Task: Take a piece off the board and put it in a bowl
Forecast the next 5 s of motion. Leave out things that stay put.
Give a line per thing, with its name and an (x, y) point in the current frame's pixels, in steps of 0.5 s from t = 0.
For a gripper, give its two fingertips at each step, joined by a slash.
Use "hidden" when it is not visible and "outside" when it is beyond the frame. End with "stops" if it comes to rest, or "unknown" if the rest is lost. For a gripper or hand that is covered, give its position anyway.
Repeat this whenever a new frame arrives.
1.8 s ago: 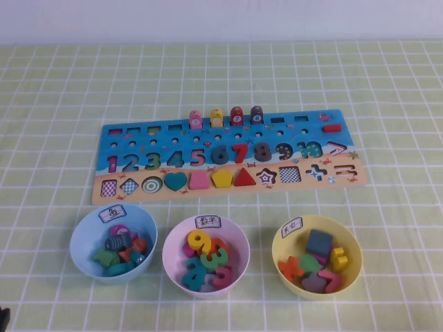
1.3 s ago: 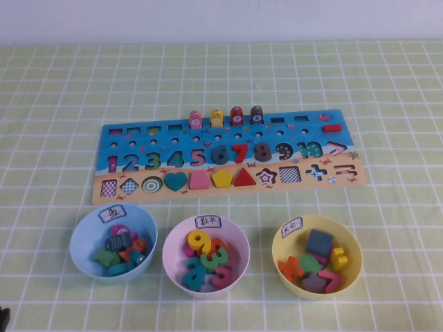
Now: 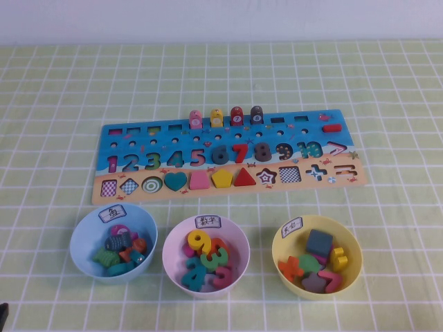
robot's left gripper: outside outside outside outside (6, 197)/(6, 197) (95, 138)/(95, 138) (171, 150)/(171, 150) (178, 162)/(186, 168) (188, 162)/(209, 174) (192, 168)/(213, 180) (188, 160)/(200, 180)

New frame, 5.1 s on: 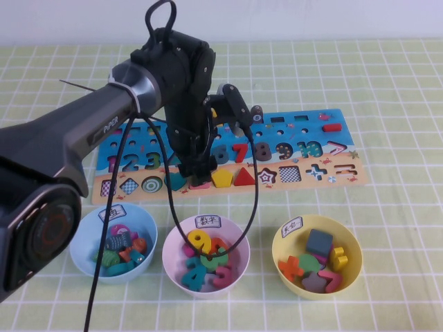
pink trapezoid block: (199, 180) (199, 180) (199, 180) (199, 180) hidden hidden hidden hidden hidden hidden (196, 140)
robot's left gripper: (190, 160)/(198, 181) (190, 158)/(190, 180) (201, 164)/(201, 185) (193, 165)/(193, 186) (203, 168)/(204, 188) (201, 167)/(202, 188) (201, 171)/(201, 191) (200, 172)/(202, 190) (197, 174)/(199, 188) (190, 167)/(192, 181) (188, 155)/(190, 169)

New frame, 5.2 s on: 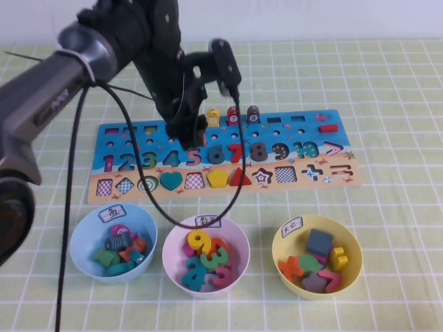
pink trapezoid block: (196, 140) (292, 173) hidden (313, 279) stops
robot's left gripper: (192, 127)/(196, 142) (291, 152)/(294, 171) (317, 232)/(319, 253) (318, 260)/(318, 278) (318, 259)/(318, 277) (322, 242)/(323, 262) (302, 143)/(302, 144) (228, 89)/(228, 89) (134, 174)/(134, 174) (106, 213)/(106, 214) (122, 203)/(122, 203)

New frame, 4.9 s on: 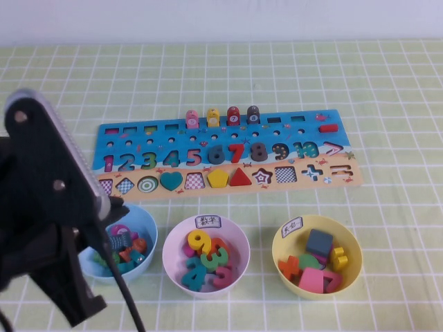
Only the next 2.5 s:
robot's left gripper: (114, 208)/(114, 209) (105, 251)/(105, 251) (19, 256)/(19, 256) outside outside outside

